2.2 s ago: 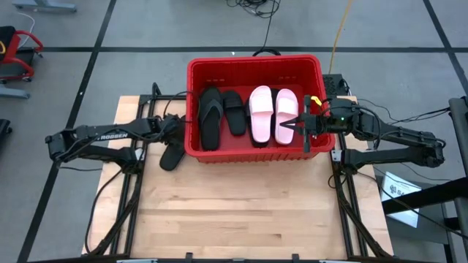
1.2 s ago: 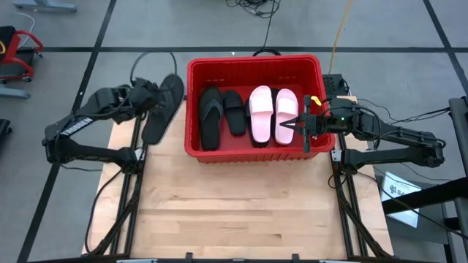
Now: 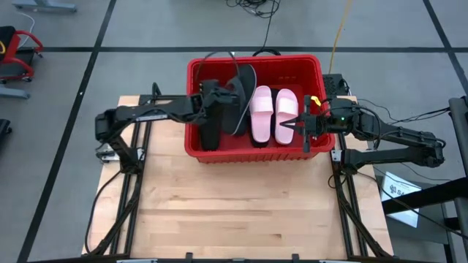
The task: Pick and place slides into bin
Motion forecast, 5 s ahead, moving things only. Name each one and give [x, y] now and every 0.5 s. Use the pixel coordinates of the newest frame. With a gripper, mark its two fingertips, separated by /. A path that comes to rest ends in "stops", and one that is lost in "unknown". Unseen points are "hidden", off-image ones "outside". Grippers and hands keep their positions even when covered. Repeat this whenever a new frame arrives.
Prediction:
black flip-flop: [239, 100] [239, 105] [237, 110] [235, 114] [234, 115] stops
robot's left gripper: [227, 88]/[227, 88] [226, 96]/[226, 96] [225, 101]/[225, 101] [226, 105]/[226, 105] [224, 105]/[226, 105] [223, 107]/[229, 106] [224, 108]/[230, 108] [218, 103]/[225, 104] [211, 93]/[211, 94] [192, 107]/[192, 107] [169, 118]/[169, 118]
robot's right gripper: [280, 124]/[280, 124] [280, 124]/[280, 124] [280, 125]/[280, 125] [280, 125]/[280, 125] [281, 124]/[281, 124] [283, 123]/[283, 123] [286, 123]/[286, 123] [286, 123]/[286, 123] [295, 134]/[295, 134] [310, 152]/[310, 152] [325, 163]/[325, 163]

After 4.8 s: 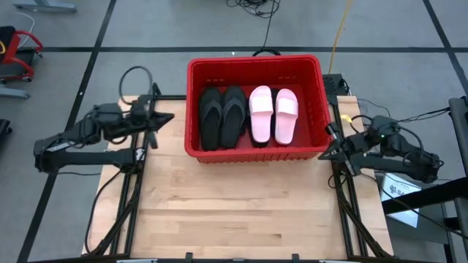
robot's left gripper: [177, 115]/[177, 115] [159, 122]/[159, 122] [160, 134]/[160, 134] [169, 146]/[169, 147] [178, 158]/[178, 158] [179, 162]/[179, 163] [181, 156]/[181, 156] stops
robot's right gripper: [318, 158]/[318, 158] [329, 167]/[329, 167] [329, 173]/[329, 173] [327, 187]/[327, 187] stops

